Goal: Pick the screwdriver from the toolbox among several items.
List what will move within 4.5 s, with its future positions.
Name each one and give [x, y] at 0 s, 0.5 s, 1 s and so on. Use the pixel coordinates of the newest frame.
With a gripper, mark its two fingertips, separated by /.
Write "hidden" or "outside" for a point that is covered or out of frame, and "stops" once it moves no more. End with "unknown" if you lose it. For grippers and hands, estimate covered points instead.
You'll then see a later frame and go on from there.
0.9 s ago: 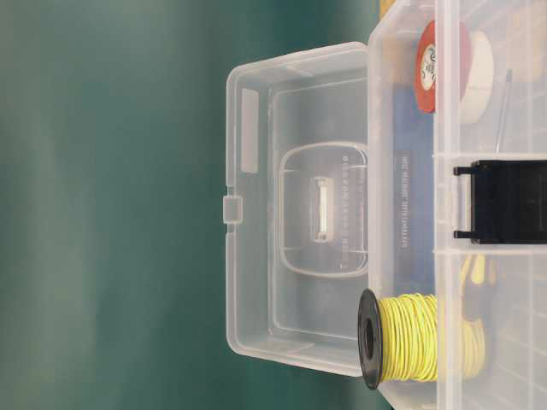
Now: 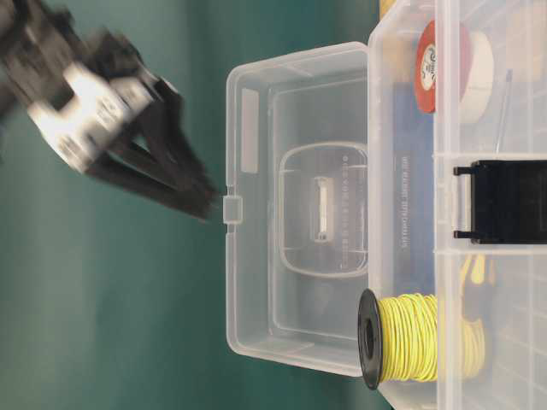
yellow and black screwdriver: [490, 209] [490, 209] [483, 211] [431, 201] [327, 177] [480, 216] hidden hidden hidden hidden
black robot gripper: [208, 220]/[218, 198] [403, 248]/[401, 216] [479, 250]/[477, 228] [433, 247]/[434, 225] [324, 234]/[329, 211] [488, 293]/[478, 266] outside outside outside outside

